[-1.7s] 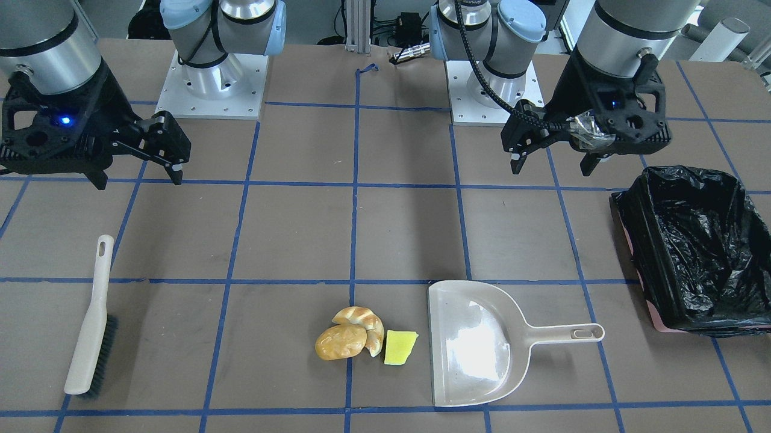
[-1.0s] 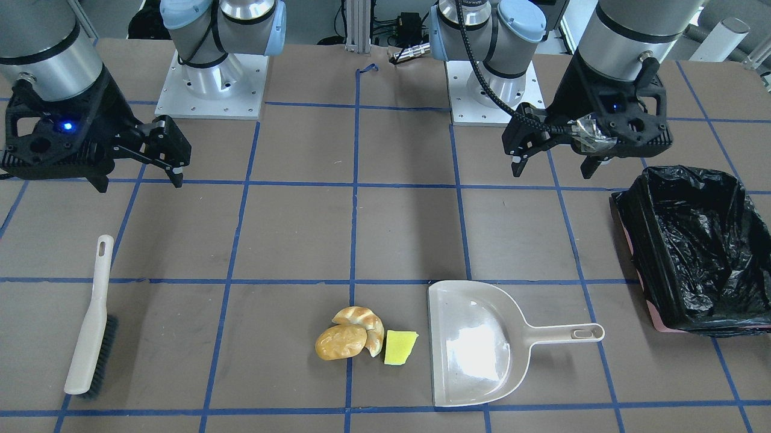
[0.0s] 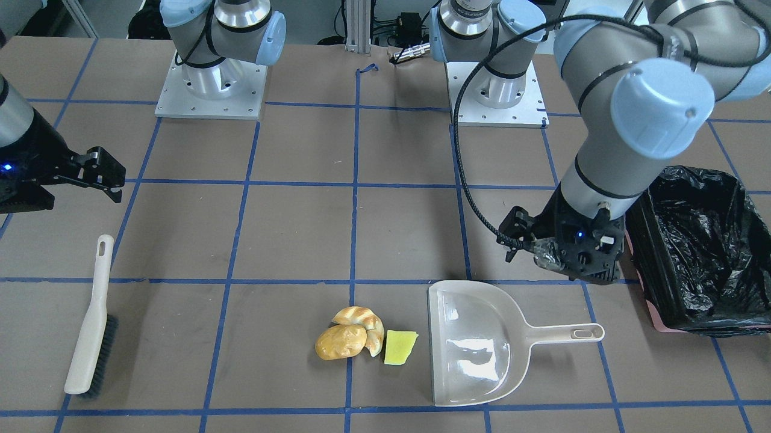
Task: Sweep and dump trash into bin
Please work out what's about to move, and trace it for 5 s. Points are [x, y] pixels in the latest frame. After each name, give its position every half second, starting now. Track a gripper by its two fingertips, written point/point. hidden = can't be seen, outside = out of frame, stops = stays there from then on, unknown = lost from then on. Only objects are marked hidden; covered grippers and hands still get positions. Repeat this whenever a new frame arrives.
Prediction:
white hand brush: [92, 325] [92, 325] [92, 325] [92, 325] [92, 325] [92, 325] [92, 325] [99, 328] [117, 335] [135, 343] [172, 345]
robot's left gripper: [566, 275]/[509, 258] [562, 323]/[509, 305] [570, 345]/[527, 308] [561, 357]/[542, 308] [562, 350]/[555, 302] [567, 357]/[554, 309] [563, 358]/[549, 312] [560, 356]/[549, 321] [556, 348]/[551, 332] stops
robot's right gripper: [119, 199]/[56, 205] [109, 215]/[52, 221] [116, 238]/[63, 244] [122, 255]/[72, 262] [127, 259]/[79, 265] [130, 261]/[86, 267] [127, 262]/[92, 266] [121, 263]/[100, 266] [115, 266]/[102, 267] [120, 276]/[105, 277] [195, 278]/[180, 278]

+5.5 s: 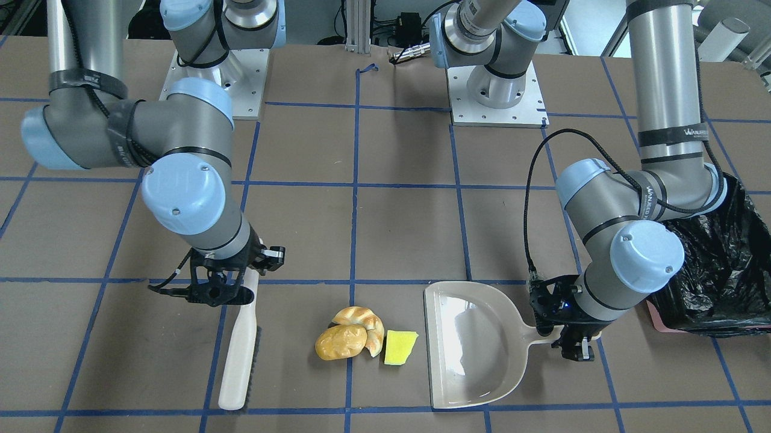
white hand brush: [241, 337] [273, 329] [306, 321] [342, 319] [378, 319] [415, 318] [424, 315] [425, 312] [371, 309] [275, 306] [180, 304]
beige dustpan: [489, 343] [489, 342] [489, 341] [489, 340] [489, 340] [489, 340] [489, 340] [489, 340] [499, 335] [518, 325] [536, 315]
curved croissant: [363, 327] [363, 327] [364, 327] [388, 324] [419, 320] [449, 316] [461, 315] [467, 314] [479, 308] [496, 296] [512, 285]
golden oval bread roll: [340, 343] [342, 343] [344, 343] [372, 350] [405, 360] [439, 369] [453, 373] [460, 375] [483, 369] [518, 359] [552, 348]
yellow sponge piece: [400, 346] [400, 346] [400, 346] [423, 343] [451, 339] [480, 335] [488, 334] [490, 334] [502, 328] [522, 317] [542, 306]
robot's left gripper: [553, 347]/[549, 331] [555, 346]/[551, 330] [554, 345]/[550, 329] [554, 345]/[550, 328] [554, 345]/[551, 328] [555, 344]/[551, 328] [555, 345]/[551, 328] [554, 345]/[550, 329] [554, 345]/[550, 328] [555, 340]/[550, 324] [591, 314]/[583, 297]
robot's right gripper: [263, 269]/[249, 268] [306, 259]/[293, 258] [324, 253]/[312, 252] [355, 248]/[343, 246] [397, 253]/[385, 252] [434, 258]/[422, 256] [457, 249]/[444, 248] [455, 247]/[443, 245] [410, 239]/[397, 236] [299, 233]/[285, 230] [205, 233]/[189, 232]

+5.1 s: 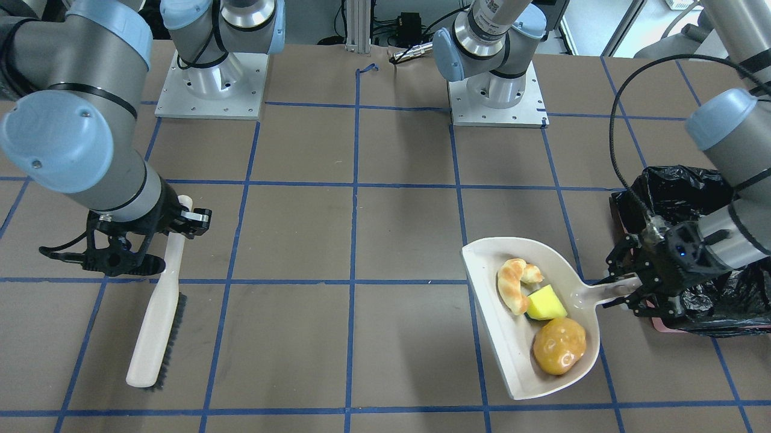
white hand brush: [161, 303] [128, 309] [95, 315] [79, 320] [80, 322] [83, 322] [86, 321] [92, 321] [95, 312] stops
beige dustpan: [540, 313] [624, 268] [709, 223] [758, 195] [769, 186] hidden hidden [756, 291] [710, 341] [624, 360] [548, 365]
curved croissant: [516, 283] [608, 240] [700, 197] hidden hidden [708, 250] [678, 245] [678, 245] [678, 245] [678, 245] hidden
golden oval bread roll: [559, 346] hidden hidden hidden hidden [702, 291] [694, 280] [694, 280] [694, 280] [694, 280] hidden
yellow sponge piece: [546, 304] [635, 261] [724, 217] hidden hidden hidden [719, 260] [717, 261] [717, 261] [717, 261] hidden
robot's left gripper: [602, 307]/[593, 290] [700, 258]/[690, 240] outside outside outside outside outside outside outside [710, 389]/[706, 370] [620, 380]/[614, 363]
robot's right gripper: [193, 233]/[177, 231] [121, 229]/[106, 230] [101, 245]/[87, 246] [106, 259]/[92, 259] [109, 262]/[95, 262] [110, 262]/[96, 261] [111, 261]/[97, 261] [113, 261]/[93, 261] [114, 261]/[79, 260] [94, 244]/[38, 242] [97, 207]/[33, 205]

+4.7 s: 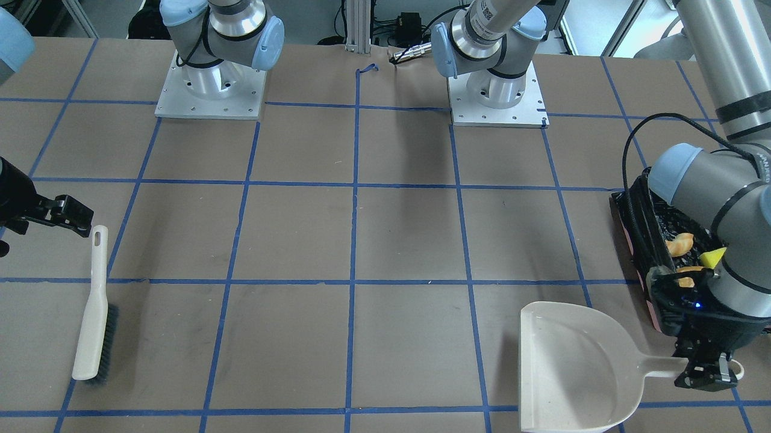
beige dustpan: [593, 367] [523, 364] [510, 357] [504, 350] [497, 343] stops
robot's left gripper: [678, 388]/[672, 370] [595, 375]/[589, 357] [573, 365]/[569, 348] [568, 360]/[565, 343] [562, 355]/[559, 338] [561, 358]/[558, 337] [571, 366]/[560, 318] [585, 321]/[561, 273] [595, 241]/[557, 202] [604, 192]/[547, 172] [586, 164]/[529, 165]
robot's right gripper: [87, 232]/[29, 229] [126, 199]/[62, 198] [186, 187]/[123, 192] [202, 178]/[141, 180] [210, 174]/[148, 177] [206, 170]/[143, 171] stops

